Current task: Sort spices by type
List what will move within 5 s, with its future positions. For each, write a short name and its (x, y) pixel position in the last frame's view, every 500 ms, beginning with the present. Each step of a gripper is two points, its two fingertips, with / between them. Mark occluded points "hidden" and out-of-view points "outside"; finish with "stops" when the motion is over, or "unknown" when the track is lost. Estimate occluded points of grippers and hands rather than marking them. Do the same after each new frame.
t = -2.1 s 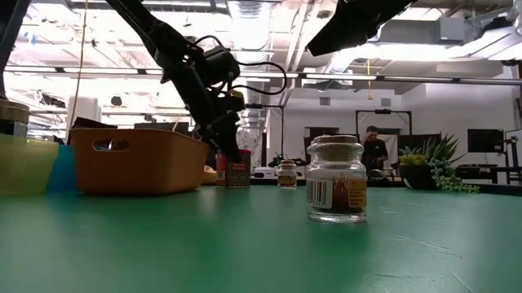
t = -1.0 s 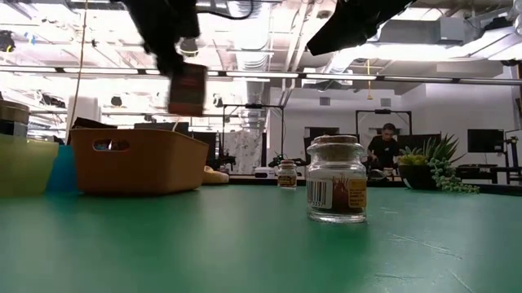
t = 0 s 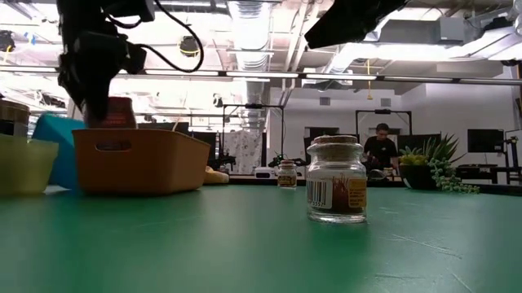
red paprika tin: (110, 125) (123, 123) (127, 123) (134, 124) (133, 142) hidden hidden hidden hidden hidden hidden
blue plastic bin: (65, 154) (68, 164) (69, 168) stops
robot's left gripper: (97, 124)/(104, 119) (110, 121)/(119, 115) (110, 122)/(121, 116) (115, 121)/(130, 113) (115, 141)/(130, 137) (125, 137)/(140, 131) (175, 89)/(176, 79) (188, 27)/outside (254, 63)/(241, 27) (321, 102)/(321, 78) (355, 148)/(350, 124)
robot's right gripper: (305, 38)/(309, 45) (304, 37)/(308, 44) (304, 36)/(308, 43) (304, 36)/(308, 43) (304, 36)/(308, 43) (304, 36)/(308, 43) (296, 53)/(299, 59) (301, 36)/(304, 44) (319, 67)/(320, 71) (336, 37)/(339, 46) (337, 35)/(339, 44)

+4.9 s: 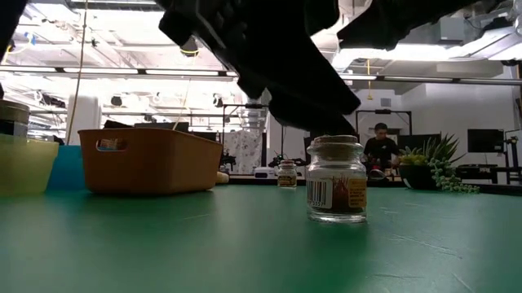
small glass saffron jar: (336, 179) (336, 179) (302, 136) (20, 28) hidden hidden hidden hidden hidden hidden hidden
robot's left gripper: (352, 133)/(348, 104) (357, 167)/(348, 162) (323, 122)/(316, 106) (23, 49)/outside outside outside outside outside outside (73, 76)/(58, 69) (77, 76)/(61, 73)
robot's right gripper: (337, 35)/(339, 44) (337, 35)/(339, 44) (337, 33)/(339, 42) (338, 31)/(339, 41) (336, 26)/(338, 37) (337, 27)/(338, 37) (337, 27)/(338, 37) (336, 26)/(338, 37) (292, 89)/(301, 92) (264, 142)/(277, 139) (270, 152)/(289, 150)

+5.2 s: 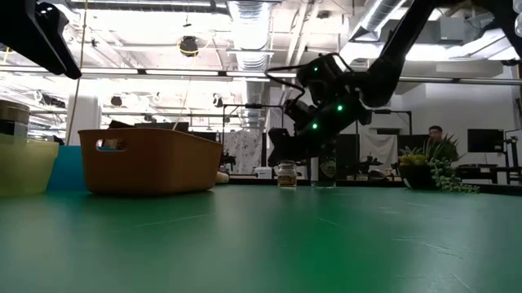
small glass saffron jar: (287, 174) (282, 174) (281, 170) (287, 168) (295, 177) (297, 178) (292, 178) (285, 179) (285, 179) (273, 142) (249, 78)
robot's left gripper: (77, 76)/(62, 72) (76, 77)/(61, 74) (75, 78)/(60, 75) (73, 79)/(57, 76) (68, 81)/(51, 78) (79, 85)/(65, 83) (76, 89)/(62, 87) (70, 92)/(54, 88) (66, 93)/(49, 89) (90, 83)/(73, 81) (180, 66)/(175, 63)
robot's right gripper: (270, 159)/(289, 158) (273, 166)/(283, 165) (269, 159)/(277, 157) (265, 138)/(274, 138) (271, 145)/(283, 145) (289, 159)/(306, 161) (284, 176)/(303, 179) (278, 185)/(290, 179) (282, 193)/(296, 186) (281, 180)/(288, 175) (238, 66)/(244, 69)

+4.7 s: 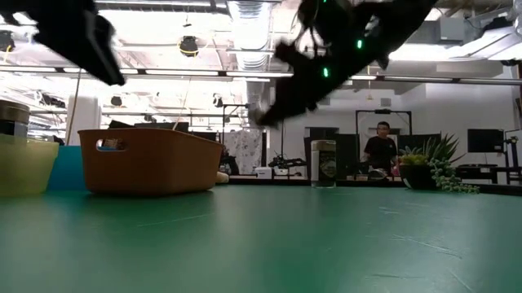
small glass saffron jar: (264, 117) (239, 51) (242, 37) (245, 25) (244, 25) (244, 26) (240, 35) (170, 20) hidden hidden hidden
robot's left gripper: (123, 84)/(113, 84) (206, 52)/(205, 43) (222, 38)/(231, 13) (237, 26)/outside (239, 35)/(251, 1) (248, 40)/(257, 17) (246, 41)/(253, 24) (193, 11)/outside outside outside outside
robot's right gripper: (259, 127)/(267, 124) (234, 58)/(239, 61) (235, 54)/(242, 54) (240, 36)/(249, 31) (239, 33)/(249, 28) (239, 35)/(249, 30) (234, 33)/(247, 31) (240, 45)/(256, 41) (251, 72)/(268, 66) (250, 68)/(268, 62) (250, 65)/(268, 59)

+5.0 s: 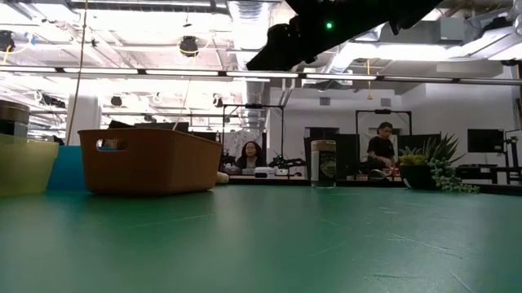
tall spice jar with dark label: (323, 164) (323, 164) (323, 164) (321, 164) (316, 164) (312, 164) (311, 164) (309, 163) (300, 162) (296, 161) (295, 161)
robot's left gripper: outside outside (24, 51)/outside (101, 65)/(66, 61) (91, 66)/(53, 61) (83, 69)/(43, 64) (80, 69)/(40, 64) (78, 70)/(36, 64) (70, 72)/(27, 66) (66, 72)/(24, 65) (43, 66)/outside
robot's right gripper: (250, 65)/(268, 59) (263, 57)/(281, 55) (295, 100)/(314, 102) (307, 129)/(327, 130) (309, 137)/(331, 136) (310, 146)/(329, 144) (298, 124)/(318, 125) (295, 140)/(316, 140) (285, 140)/(306, 140) (284, 116)/(303, 117) (312, 142)/(327, 139)

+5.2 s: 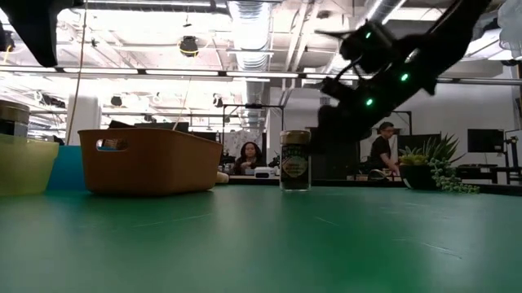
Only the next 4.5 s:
tall spice jar with dark label: (295, 161) (282, 161) (270, 125) (257, 78) (256, 63) (250, 63) (239, 59) (227, 54) (196, 42) (72, 21)
robot's left gripper: (47, 65)/outside (48, 69)/outside (88, 62)/(58, 58) (199, 58)/(198, 47) (246, 38)/(248, 23) (257, 33)/(261, 14) (243, 45)/(238, 24) (247, 53)/(240, 40) (226, 30)/(218, 12) (100, 14)/outside
robot's right gripper: (304, 151)/(320, 150) (269, 168)/(284, 166) (264, 152)/(275, 151) (244, 93)/(254, 98) (241, 77)/(250, 85) (233, 82)/(244, 90) (215, 75)/(228, 83) (213, 71)/(227, 80) (230, 67)/(242, 77) (256, 39)/(265, 52)

